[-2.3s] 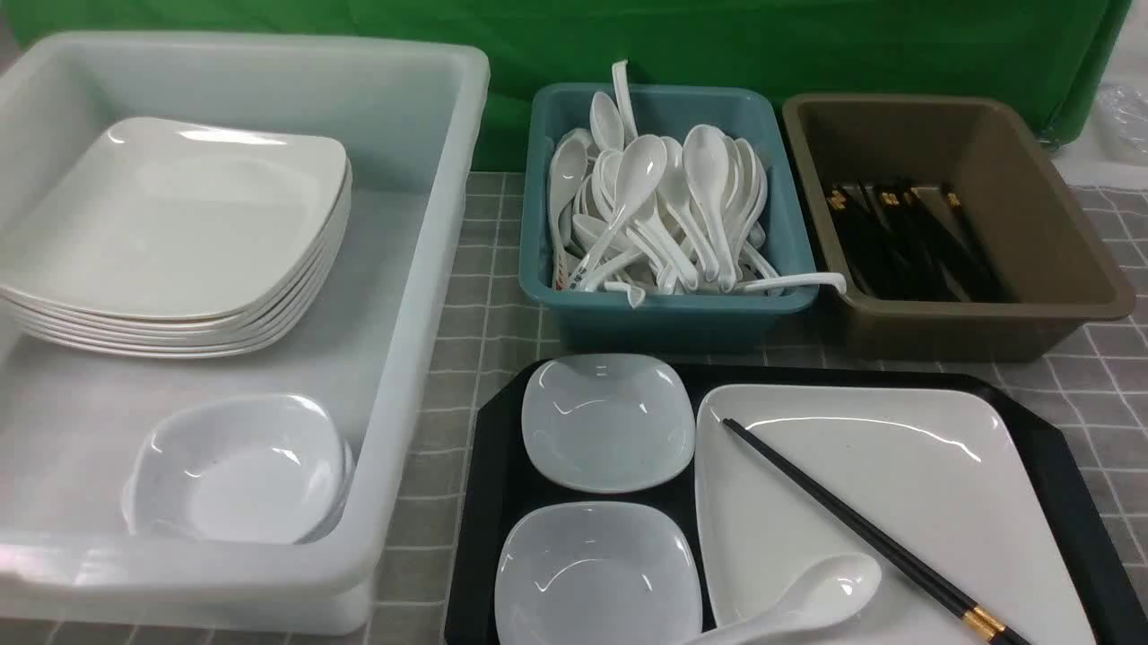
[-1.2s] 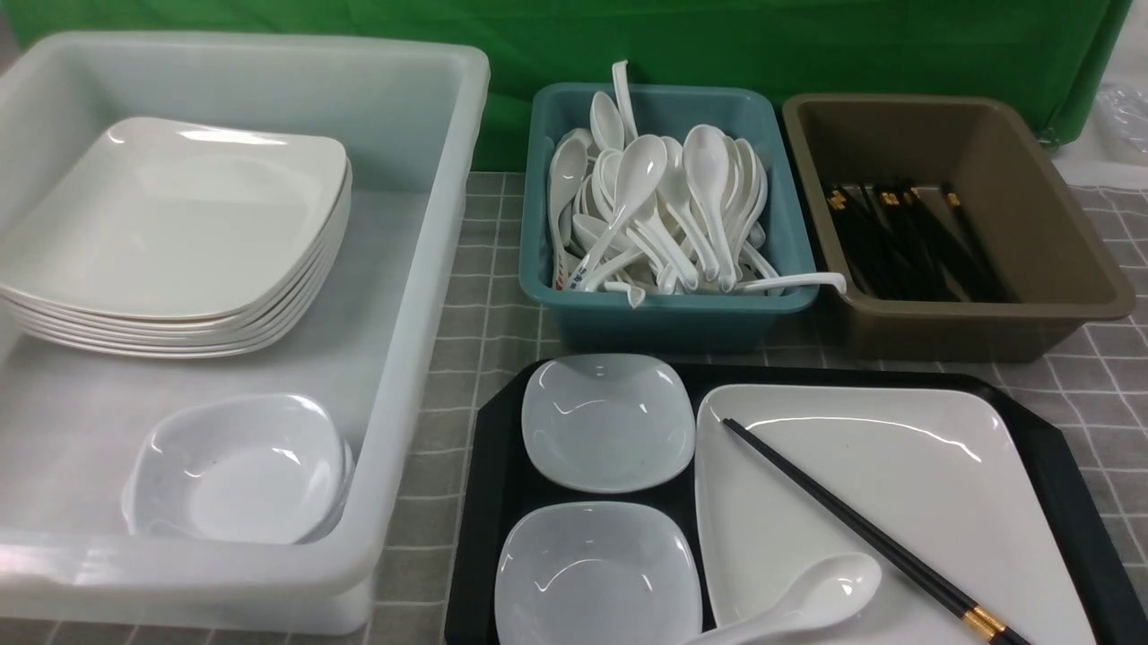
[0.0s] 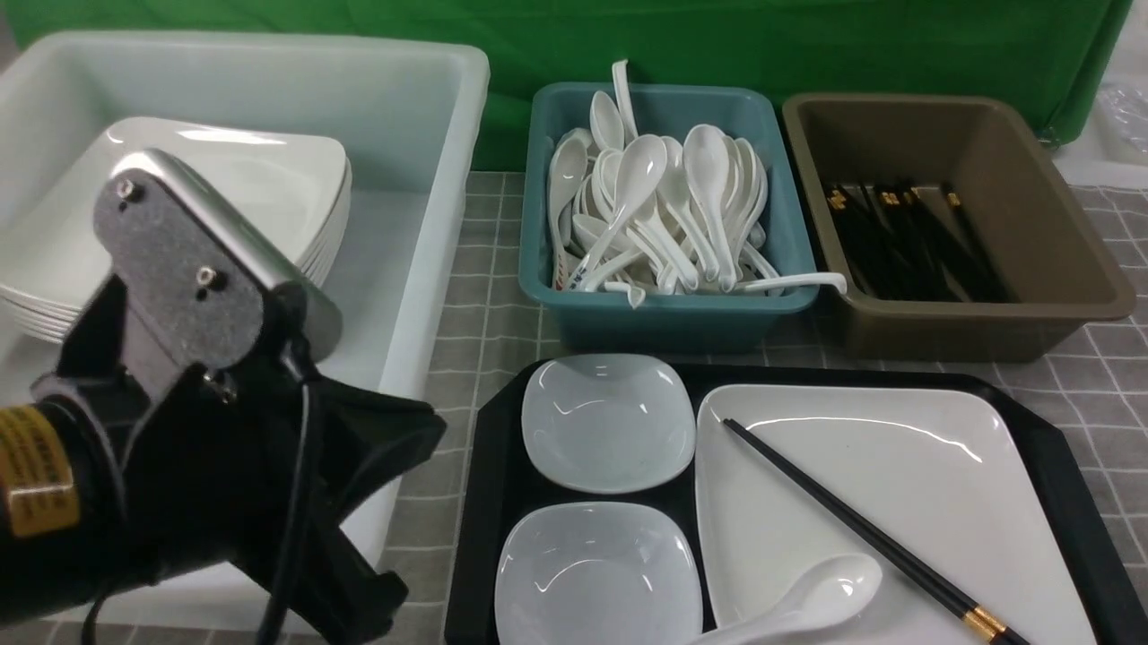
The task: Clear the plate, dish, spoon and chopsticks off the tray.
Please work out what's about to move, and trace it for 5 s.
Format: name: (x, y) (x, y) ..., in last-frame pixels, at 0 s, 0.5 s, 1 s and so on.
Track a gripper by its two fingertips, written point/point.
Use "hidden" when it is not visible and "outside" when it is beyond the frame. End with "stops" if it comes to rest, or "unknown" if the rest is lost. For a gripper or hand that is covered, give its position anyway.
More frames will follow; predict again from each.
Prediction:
black chopsticks with gold bands: (879, 536) (879, 536) (879, 536) (882, 535) (915, 403) (966, 184) (972, 208) (950, 245) (936, 247) stops
robot's left gripper: (421, 427)/(422, 429) (452, 447)/(453, 449) (399, 425)/(401, 427) (338, 448)/(340, 449) (339, 447)/(340, 449) (314, 244)/(316, 245) (310, 228)/(312, 229) (314, 262)/(316, 264) (452, 468)/(454, 470) (767, 589)/(772, 599) (775, 556)/(796, 621)
robot's right gripper: outside outside (932, 560)/(982, 527) (905, 589)/(953, 554) (929, 582)/(944, 569) (957, 260)/(978, 255) (925, 166)/(970, 174) (961, 182)/(991, 179) (1023, 510)/(1053, 488) outside outside

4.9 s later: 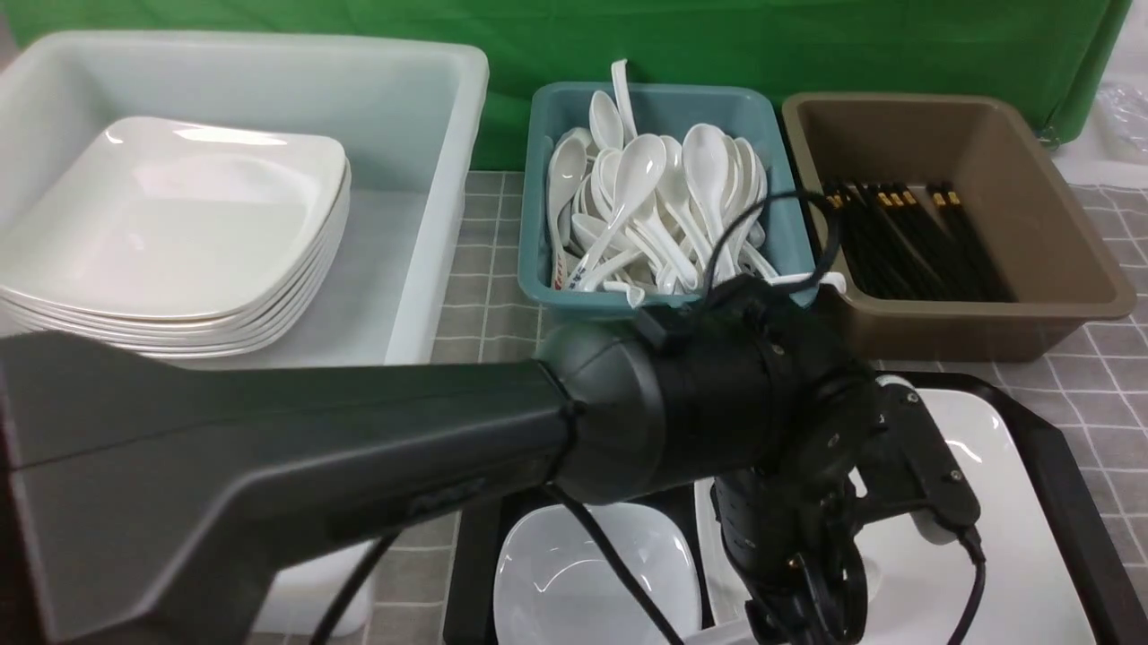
white soup spoon: (789, 607) (789, 607) (767, 613) (735, 498) (701, 353) (667, 208) (630, 160) (614, 184) stops
robot's left gripper: (779, 562)/(802, 627) (782, 558)/(800, 615) (808, 527)/(830, 586) (777, 571)/outside (780, 589)/(786, 616) (806, 169)/(822, 194) (632, 78)/(671, 104) (620, 1)/(654, 19) (456, 101)/(457, 101) (139, 414)/(139, 415) (105, 388)/(106, 389)
robot's right gripper: outside outside outside outside outside outside outside outside outside (948, 622)/(953, 619) outside

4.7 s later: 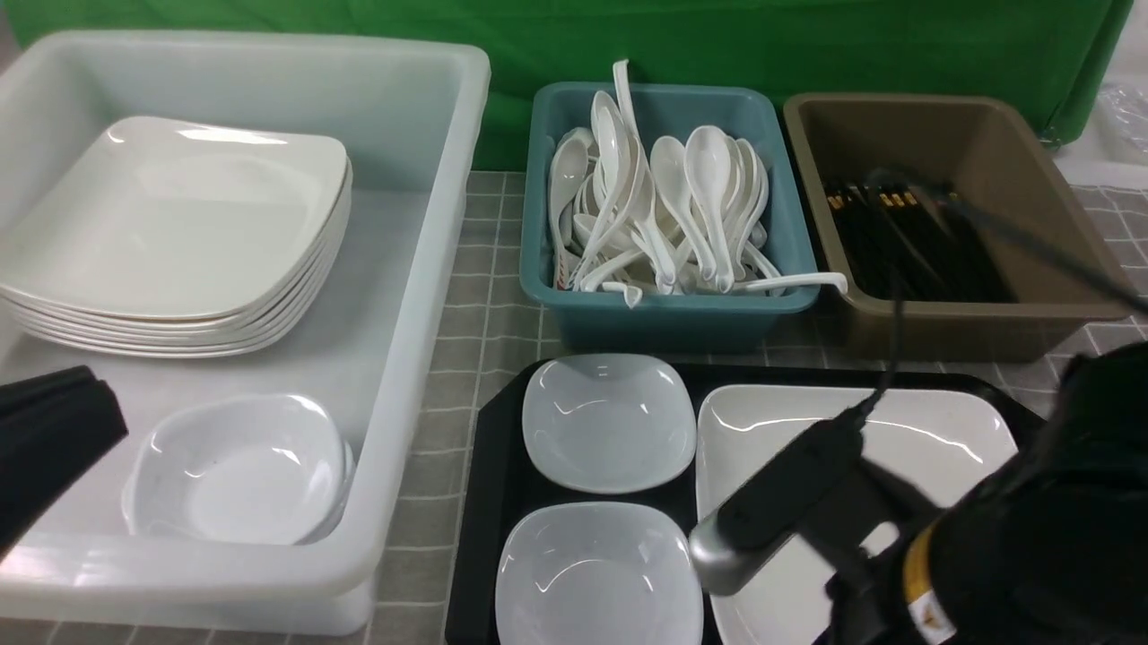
large white square plate: (883, 532) (883, 532) (883, 532) (892, 525) (901, 518) (872, 493) (787, 442) (471, 166) (183, 45) (149, 115) (137, 179)
robot's left gripper: (96, 404)/(97, 405) (108, 388)/(109, 389) (113, 389)/(113, 389) (113, 389)/(113, 389) (112, 387)/(113, 388) (110, 385)/(111, 386) (111, 385)/(111, 386) (13, 370)/(14, 371) outside outside outside
robot's right gripper: outside outside/(776, 617) outside/(769, 611) outside/(763, 623) outside/(776, 640) (836, 579)/(845, 567) (803, 539)/(811, 527) (587, 335)/(594, 318) (272, 147)/(271, 132) (179, 208)/(178, 197) (204, 284)/(203, 276)

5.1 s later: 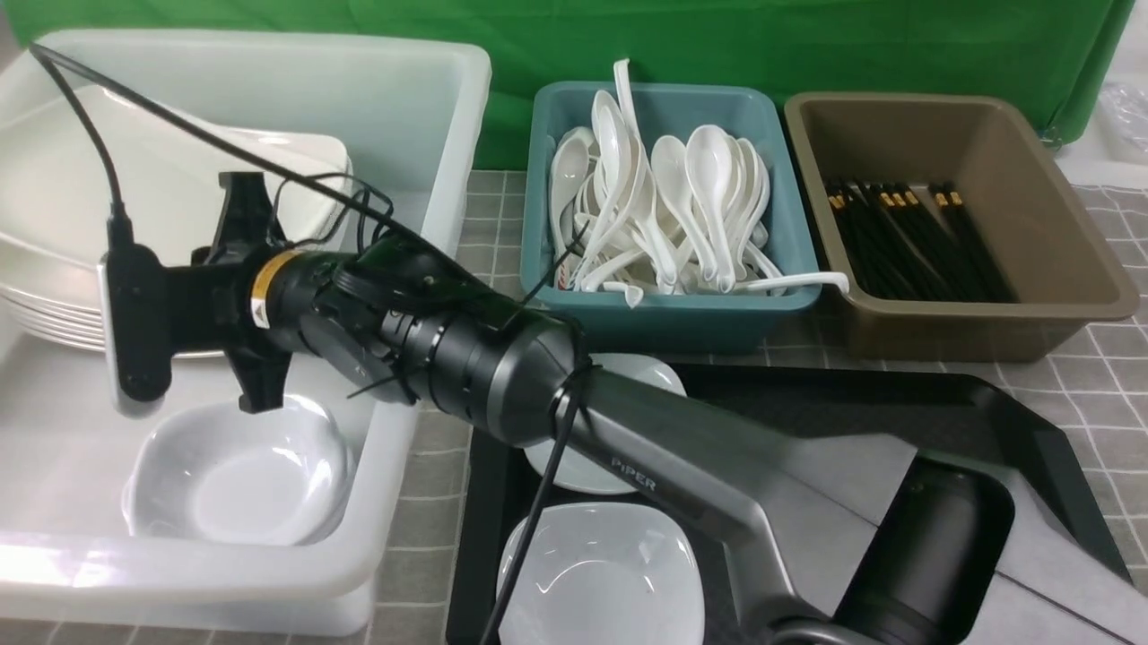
large white square plate: (133, 190) (156, 226) (170, 215) stops
small white dish: (597, 586) (597, 586) (597, 586) (597, 586) (597, 586) (597, 586) (597, 586) (602, 588) (522, 552) (304, 452) (137, 381)
robot's left gripper: outside outside outside (197, 464)/(197, 465) (393, 470)/(393, 471) (586, 533)/(586, 533) (655, 626)/outside (661, 636)/outside (712, 622)/(716, 626) (502, 458)/(506, 463) (226, 378)/(231, 381)
robot's right gripper: (199, 285)/(199, 275) (217, 297)/(230, 237) (285, 226)/(299, 198) (599, 72)/(602, 69) outside outside outside outside outside outside (1146, 428)/outside

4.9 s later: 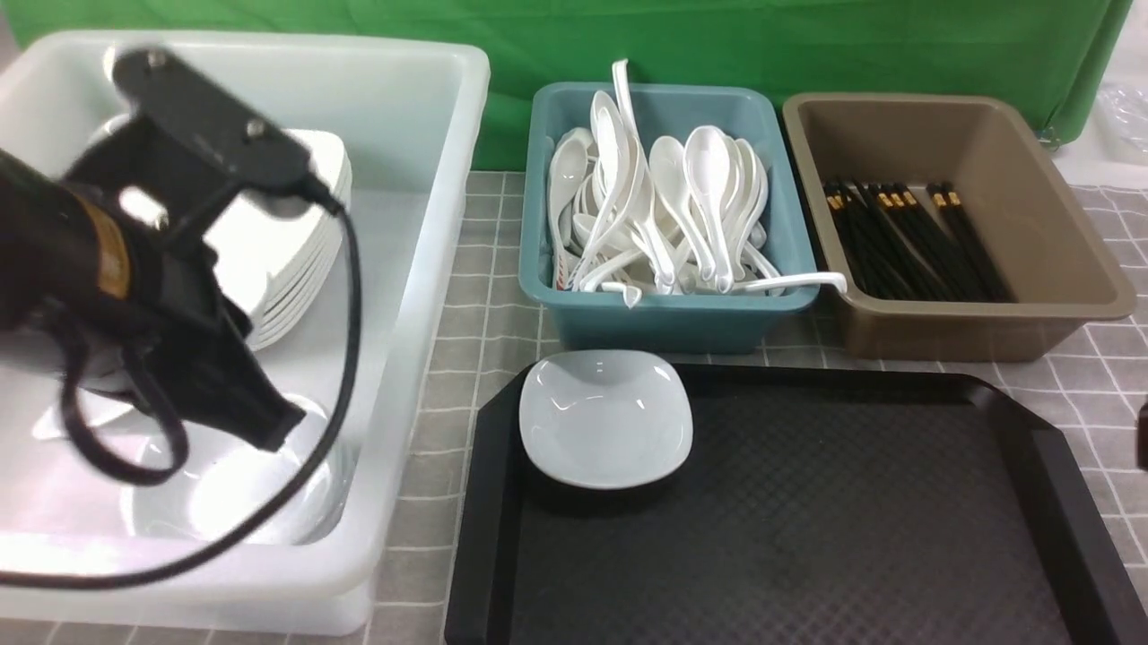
small white dish: (129, 373) (170, 414) (214, 444) (244, 451) stops
small white dish: (606, 419) (606, 419) (606, 419) (606, 419) (606, 419) (605, 417) (614, 416) (643, 427) (494, 374) (244, 391) (225, 414)
robot's left gripper: (216, 354)/(221, 358) (282, 425)/(287, 428) (291, 402)/(349, 430) (506, 313)/(523, 329) (700, 425)/(742, 469) (657, 418)/(702, 469) (670, 451)/(688, 469) (762, 438)/(766, 442) (562, 317)/(566, 322) (278, 398)/(282, 401) (301, 428)/(317, 442)
robot's right gripper: outside (1145, 430)/outside outside outside outside outside outside outside outside outside outside

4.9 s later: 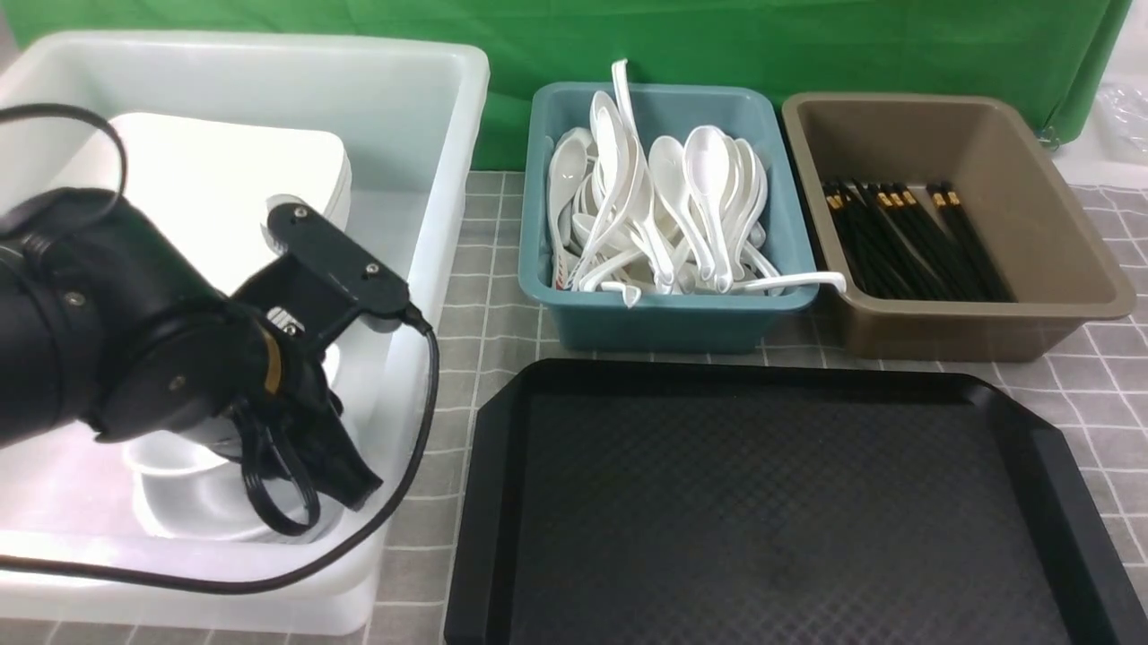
small white dish: (222, 405) (237, 451) stops
robot's left gripper: (300, 425)/(306, 431) (261, 360)/(354, 413) (177, 319)/(183, 323) (133, 366)/(135, 368) (134, 368)/(136, 370) (134, 368)/(136, 370) (134, 371)/(137, 373) (134, 371)/(137, 373) (134, 371)/(136, 372) outside (3, 568)/(5, 568)

